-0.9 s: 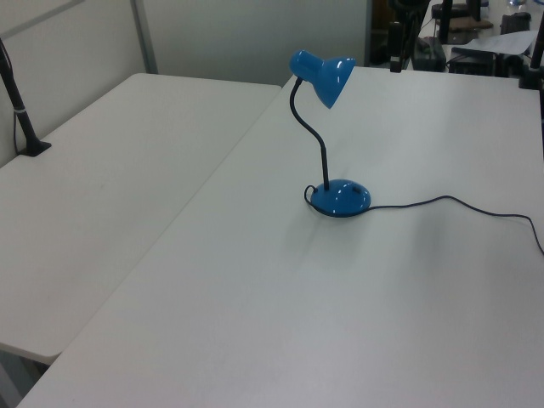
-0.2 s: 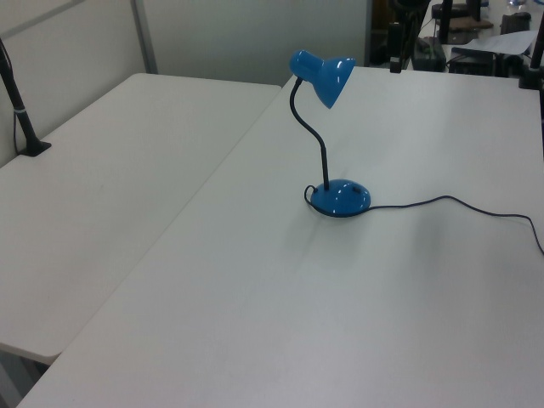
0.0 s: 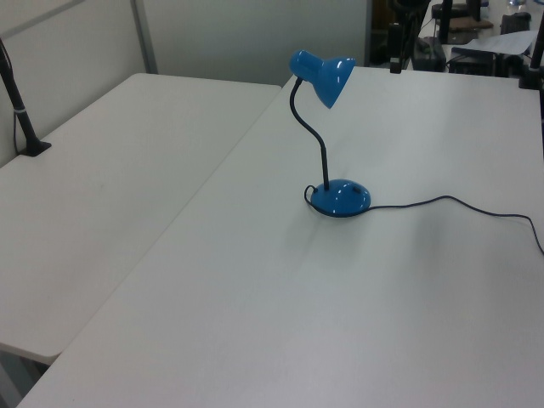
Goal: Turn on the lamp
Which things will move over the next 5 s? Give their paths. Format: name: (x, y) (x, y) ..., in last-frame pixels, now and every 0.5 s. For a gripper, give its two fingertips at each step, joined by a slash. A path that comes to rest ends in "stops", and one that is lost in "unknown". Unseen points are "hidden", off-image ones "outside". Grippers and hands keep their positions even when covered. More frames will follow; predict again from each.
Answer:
gripper: (407, 56)/(395, 72) (402, 69)/(398, 74) (400, 76)/(400, 76) (406, 94)/(406, 94) (417, 126)/(417, 126) (398, 151)/(398, 152) (371, 171)/(371, 171) (357, 182)/(357, 182) (353, 185)/(353, 185) stops

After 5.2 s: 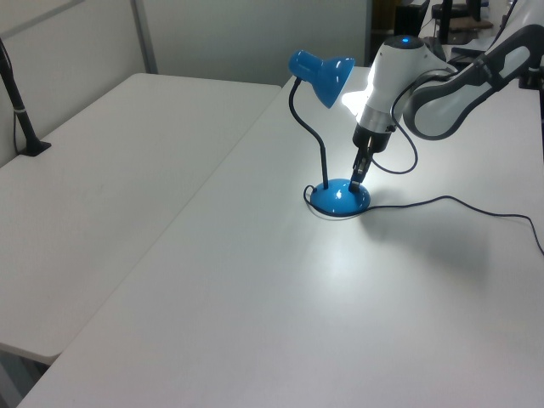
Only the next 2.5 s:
gripper: (352, 189)/(352, 189) (352, 187)/(352, 187) (386, 167)/(386, 167) (406, 122)/(406, 123) (400, 80)/(395, 91) (401, 60)/(389, 77)

